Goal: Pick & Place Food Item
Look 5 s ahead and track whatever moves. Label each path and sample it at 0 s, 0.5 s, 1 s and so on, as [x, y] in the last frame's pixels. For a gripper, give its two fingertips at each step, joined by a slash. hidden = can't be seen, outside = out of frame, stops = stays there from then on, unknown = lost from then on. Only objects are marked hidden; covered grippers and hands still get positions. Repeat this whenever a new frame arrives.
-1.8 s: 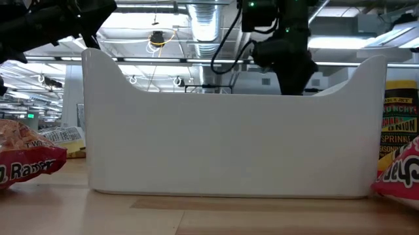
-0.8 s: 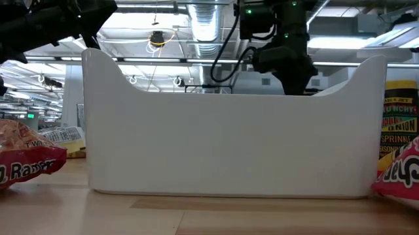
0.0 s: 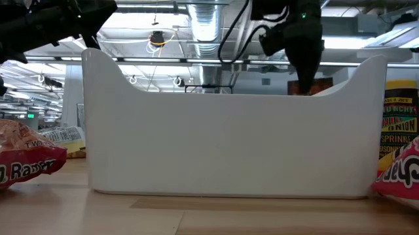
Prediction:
orange taco mix packet: [310, 104] [309, 76] [301, 72] [294, 81] [284, 95] [278, 110] hidden hidden hidden hidden hidden
robot's right gripper: [304, 90]/[304, 90] [304, 63]/[304, 63] [301, 55]/[301, 55] [293, 67]/[293, 67] [282, 83]/[282, 83] [276, 98]/[276, 98] [268, 103]/[268, 103] [268, 103]/[268, 103] [268, 103]/[268, 103] [272, 108]/[272, 108] [274, 110]/[274, 110]

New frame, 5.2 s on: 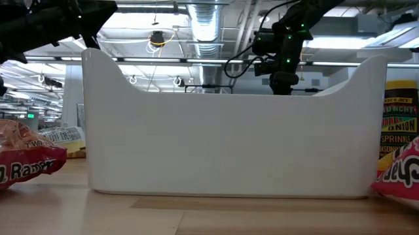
robot's left gripper: [116, 6]/[115, 4] [116, 6]/[115, 4] [116, 6]/[115, 4] [116, 6]/[115, 4] [116, 6]/[115, 4] [116, 6]/[115, 4] [116, 6]/[115, 4] [116, 6]/[115, 4] [116, 6]/[115, 4] [120, 11]/[119, 10] [141, 25]/[141, 23]
robot's right gripper: [274, 110]/[274, 110] [274, 110]/[273, 110] [274, 111]/[274, 110] [277, 96]/[276, 96] [281, 74]/[282, 75] [280, 67]/[280, 67] [283, 65]/[283, 65] [282, 62]/[282, 62] [287, 49]/[287, 50] [290, 50]/[289, 51] [289, 56]/[288, 57]

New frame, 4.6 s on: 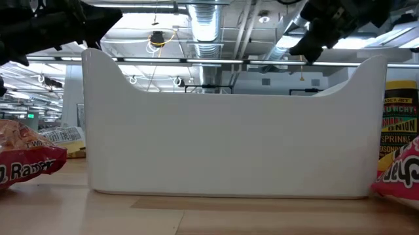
robot's left gripper: [121, 14]/[121, 12] [145, 29]/[145, 27] [135, 74]/[135, 72] [61, 106]/[62, 106] [40, 105]/[40, 105] [30, 104]/[29, 103] [23, 115]/[22, 114] [26, 119]/[25, 119] [32, 120]/[24, 118] [15, 137]/[1, 140] [26, 144]/[14, 145]

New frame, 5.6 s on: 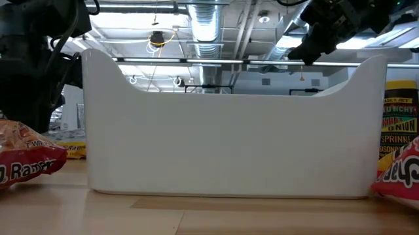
yellow snack bag: [71, 144] [71, 144] [71, 144] [72, 144] [73, 145] [73, 145] [73, 144] [73, 143] [78, 140] [86, 123] [106, 92]
robot's left gripper: [44, 142]/[36, 142] [52, 141]/[41, 141] [53, 141]/[42, 141] [54, 136]/[46, 136] [48, 149]/[38, 153] [49, 150]/[41, 152] [47, 151]/[44, 152] [46, 151]/[46, 151] [58, 140]/[58, 140] [78, 110]/[77, 110] [108, 55]/[108, 55]

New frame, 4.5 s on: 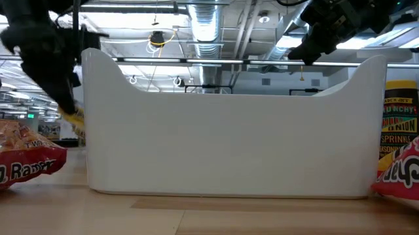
yellow snack bag: [86, 123] [106, 92] [127, 62] [130, 62] [121, 83] hidden hidden hidden hidden hidden hidden
robot's left gripper: [78, 110]/[77, 110] [108, 55]/[108, 55] [134, 23]/[134, 23] [128, 31]/[128, 31] [125, 57]/[125, 57] [115, 79]/[116, 79] [109, 91]/[109, 91] [108, 97]/[109, 97] [110, 98]/[111, 97] [108, 98]/[114, 97] [109, 99]/[117, 97]

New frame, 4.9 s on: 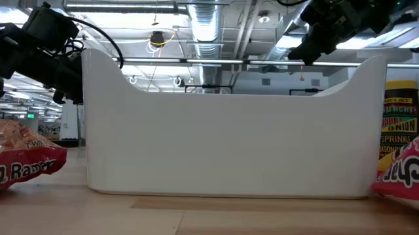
robot's left gripper: [109, 99]/[116, 97] [111, 96]/[121, 93] [113, 96]/[122, 92] [115, 90]/[123, 87] [109, 94]/[117, 92] [107, 88]/[115, 87] [110, 89]/[118, 89] [130, 68]/[134, 63] [128, 36]/[120, 23] [131, 89]/[129, 83] [142, 115]/[141, 115]

